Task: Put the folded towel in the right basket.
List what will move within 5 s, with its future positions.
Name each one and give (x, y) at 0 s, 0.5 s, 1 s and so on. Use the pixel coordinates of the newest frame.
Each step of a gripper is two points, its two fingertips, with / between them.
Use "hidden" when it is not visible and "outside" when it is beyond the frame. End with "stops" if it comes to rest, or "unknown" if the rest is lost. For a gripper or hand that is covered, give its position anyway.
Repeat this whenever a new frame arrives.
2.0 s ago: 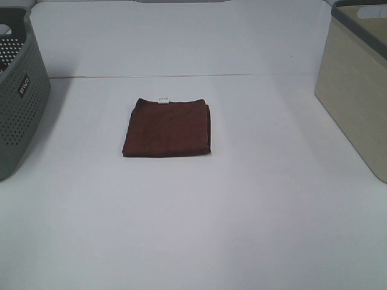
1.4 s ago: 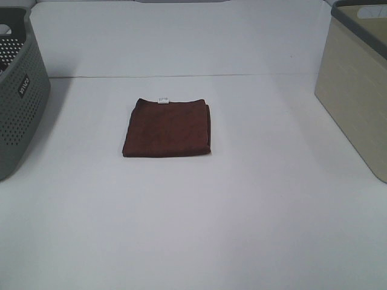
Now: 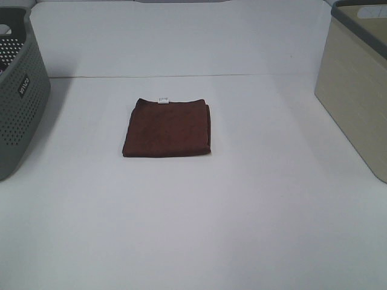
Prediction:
black robot gripper: outside outside outside outside outside outside (341, 92)/(386, 89) (250, 125)/(288, 130) (230, 125)/(264, 133) (215, 122)/(246, 134) (201, 120)/(227, 134)

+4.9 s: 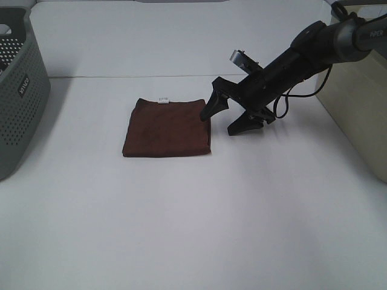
folded brown towel: (168, 129) (159, 128) (151, 128) (146, 127) (187, 84) (264, 9) hidden (378, 21) (383, 40) hidden hidden
black robot gripper: (203, 120)/(230, 134) (190, 121)/(208, 131) (178, 123)/(186, 129) (169, 121)/(171, 123) (190, 56)/(193, 58) outside outside outside outside outside outside

